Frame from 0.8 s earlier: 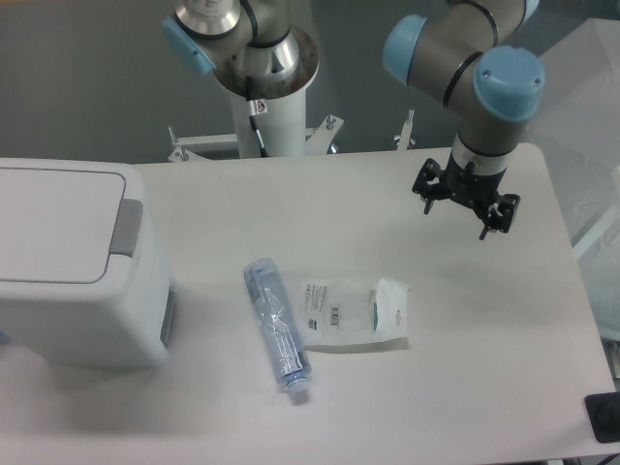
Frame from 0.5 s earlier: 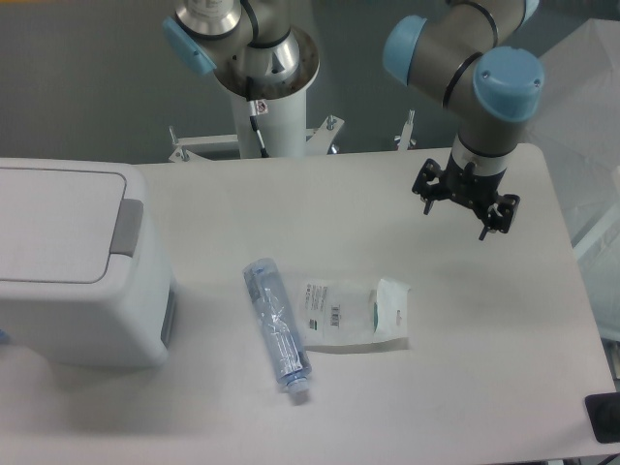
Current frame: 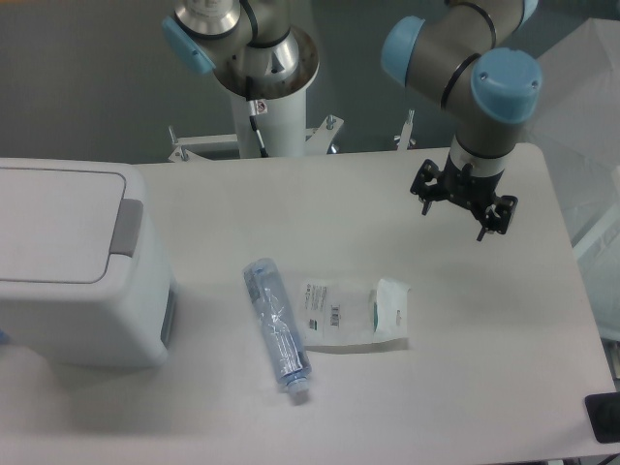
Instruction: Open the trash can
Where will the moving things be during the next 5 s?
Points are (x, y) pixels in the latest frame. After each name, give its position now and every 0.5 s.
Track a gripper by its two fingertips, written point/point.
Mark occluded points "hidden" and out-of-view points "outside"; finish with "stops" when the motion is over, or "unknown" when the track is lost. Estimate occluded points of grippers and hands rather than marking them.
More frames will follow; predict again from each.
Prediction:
gripper: (483, 237)/(431, 214) (468, 239)/(417, 218) (436, 251)/(381, 236) (400, 252)/(337, 238) (342, 267)/(273, 249) (262, 271)/(192, 253) (225, 255)/(156, 235) (220, 256)/(151, 236) (217, 260)/(150, 240) (209, 254)/(139, 233) (204, 256)/(136, 235)

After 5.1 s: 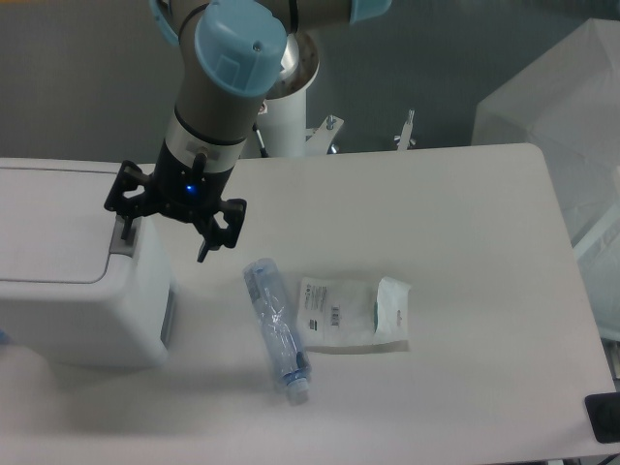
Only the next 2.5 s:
gripper: (204, 256)/(136, 235) (205, 257)/(137, 236) (207, 262)/(139, 241) (206, 259)/(137, 238) (269, 271)/(197, 257) (397, 281)/(332, 273)

